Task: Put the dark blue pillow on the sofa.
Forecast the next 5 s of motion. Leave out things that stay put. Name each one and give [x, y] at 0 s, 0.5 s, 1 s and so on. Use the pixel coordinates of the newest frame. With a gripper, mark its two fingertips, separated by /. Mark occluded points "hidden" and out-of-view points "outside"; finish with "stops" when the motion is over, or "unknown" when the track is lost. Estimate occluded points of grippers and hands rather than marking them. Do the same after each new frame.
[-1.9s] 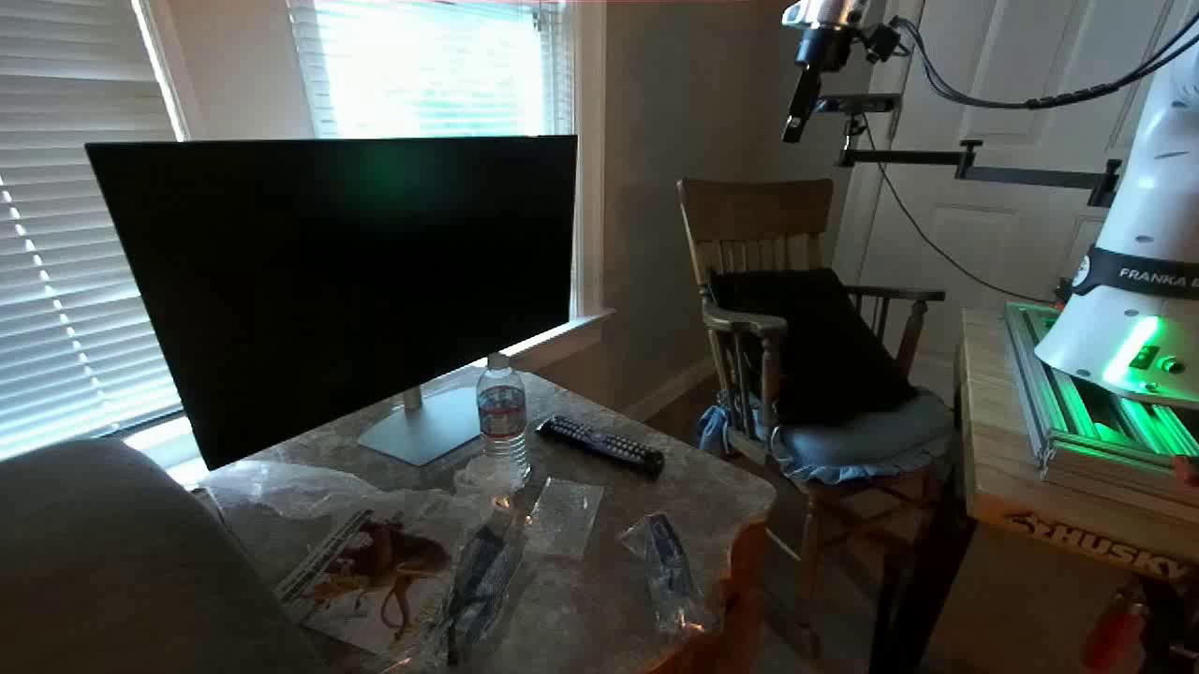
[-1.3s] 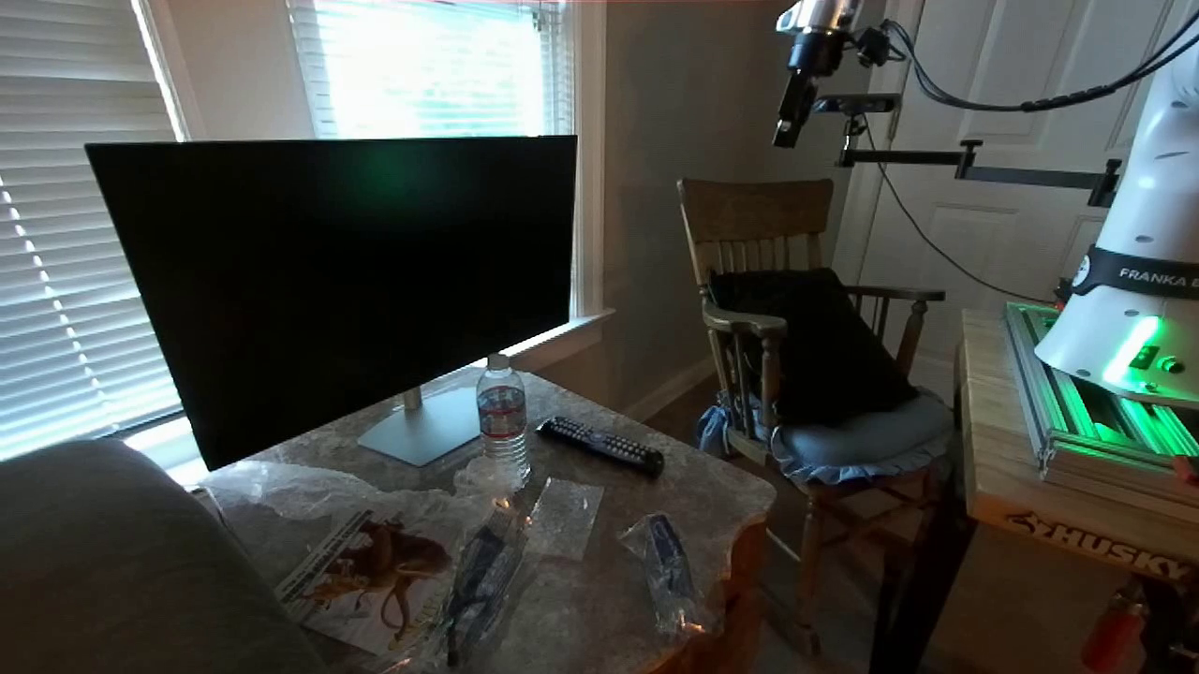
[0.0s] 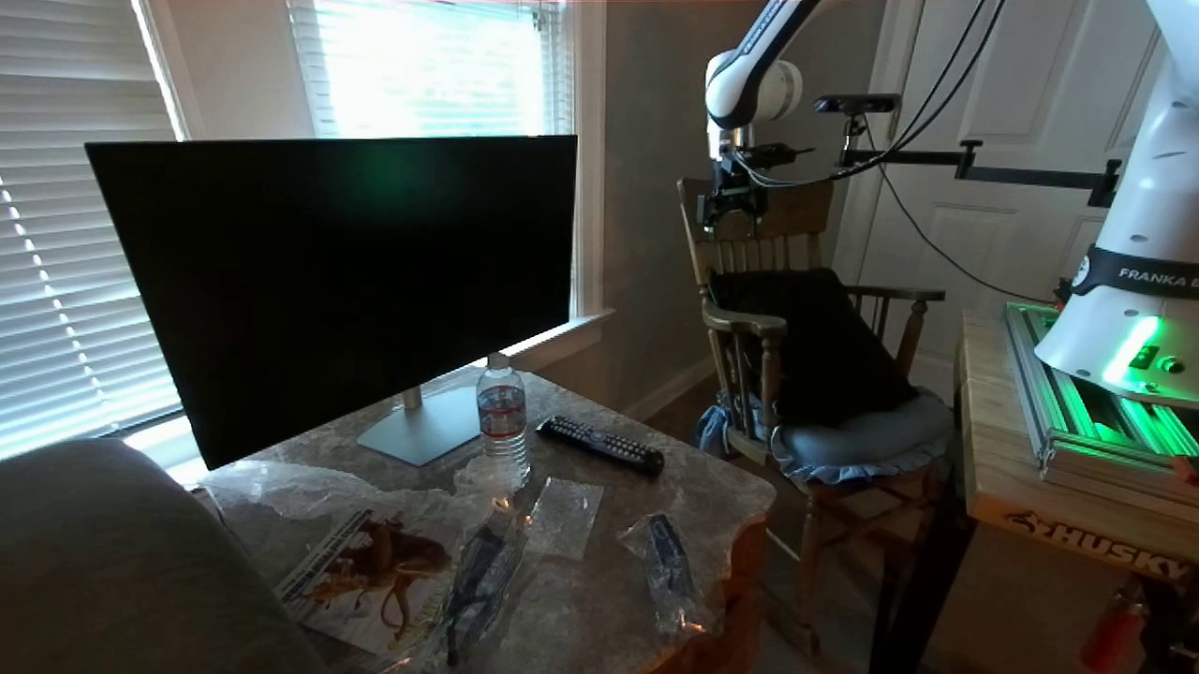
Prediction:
dark blue pillow: [807, 348] [807, 348] [807, 348] [807, 348] [806, 348] [804, 346] [810, 342] [816, 337] [814, 319] [810, 300] [808, 294]
gripper: [751, 235]/[715, 243] [740, 248]/[705, 256] [744, 253]/[710, 263] [745, 272]/[711, 282] [740, 283]/[713, 292] [734, 292]/[724, 295] [739, 289]/[736, 290] [758, 261]/[756, 262] [786, 237]/[784, 238] [797, 210]/[795, 210] [796, 199]/[795, 199]

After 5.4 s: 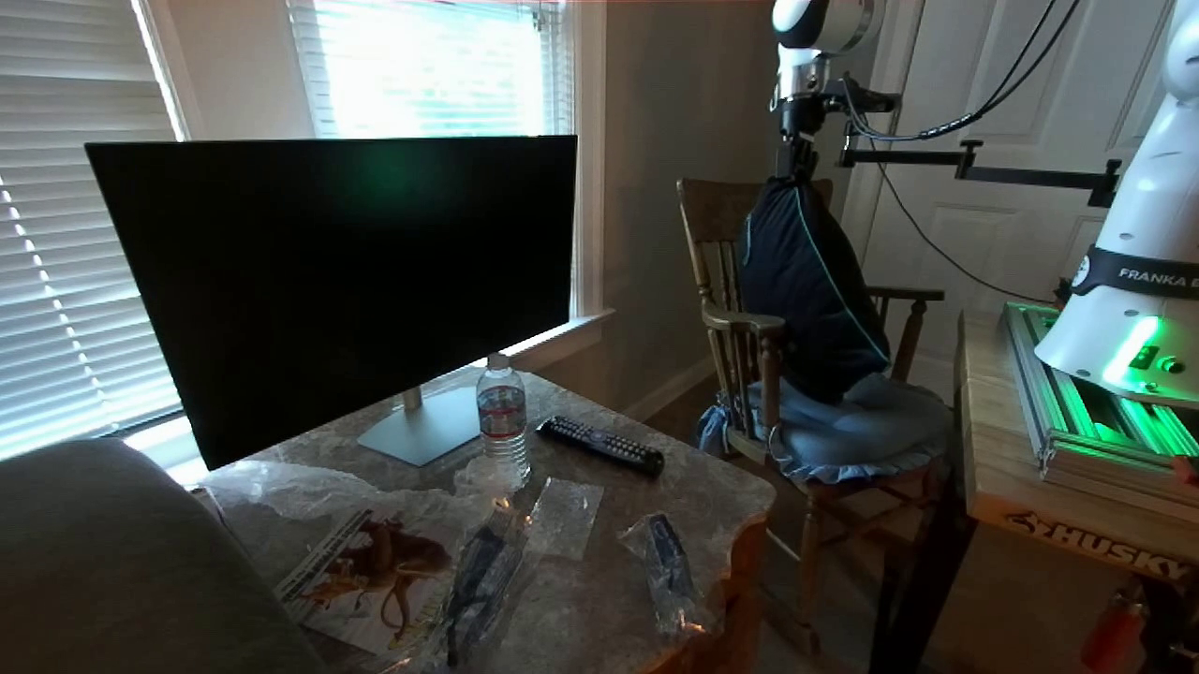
dark blue pillow: [807, 292] [816, 262] [836, 218] [847, 211] [852, 210] [847, 218] [841, 235] [806, 218] [791, 205] [823, 195] [809, 207]
gripper: [798, 201]/[796, 201] [810, 165]/[809, 165] [827, 99]/[826, 98] [826, 49]/[827, 48] [833, 51]/[835, 50] [833, 67]/[835, 65] [815, 65]/[818, 63] [780, 32]/[783, 29] outside outside outside

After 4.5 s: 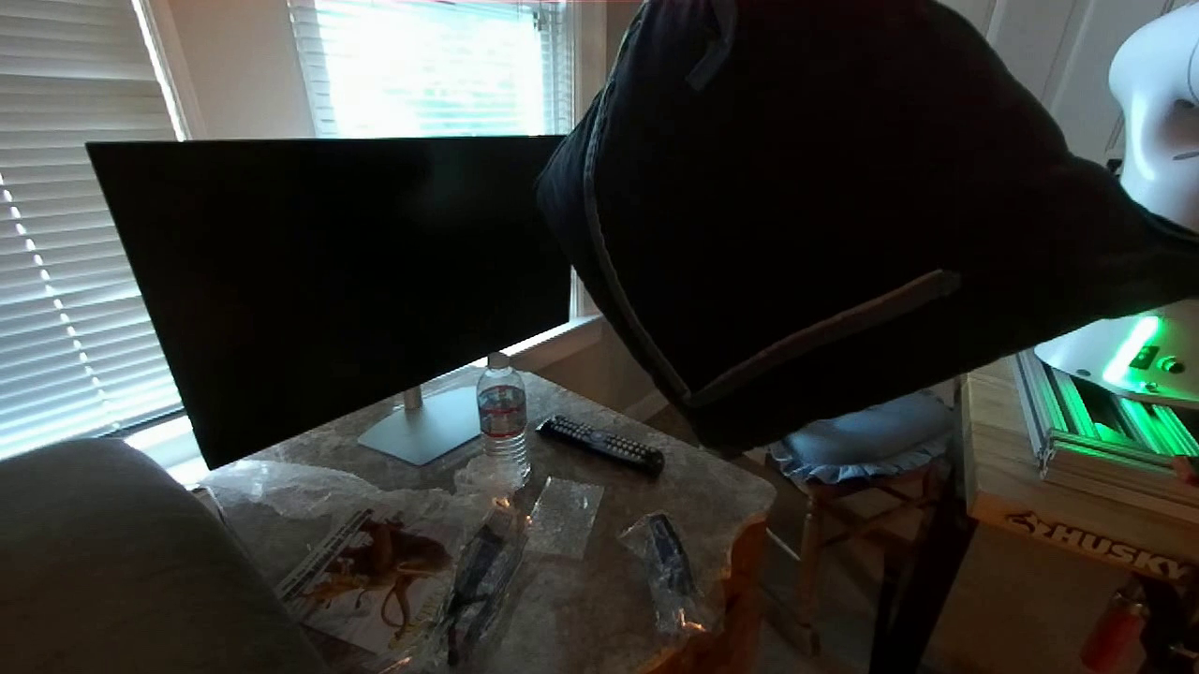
dark blue pillow: [824, 195] [810, 206] [796, 217] [653, 137] [571, 96] [565, 113] [528, 156] [440, 206] [334, 227] [228, 248] [162, 264]

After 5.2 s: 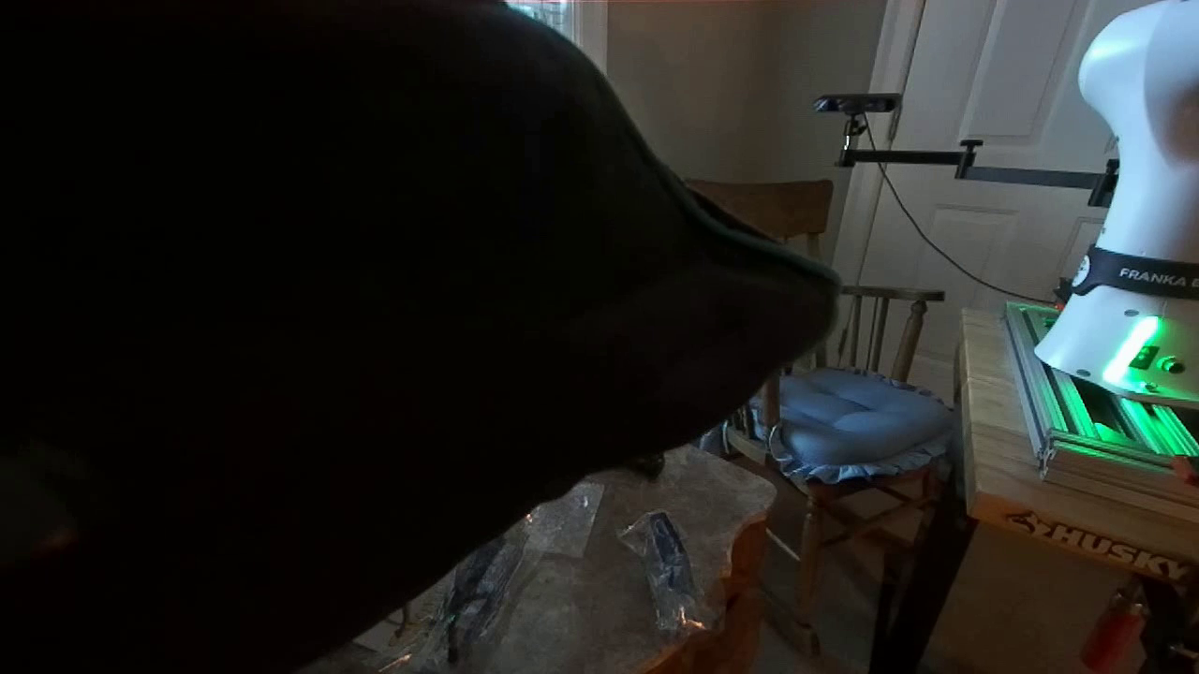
dark blue pillow: [141, 271] [136, 332] [112, 309] [102, 369] [94, 431] [94, 441] [94, 452] [91, 476] [80, 520] [62, 537] [44, 555]

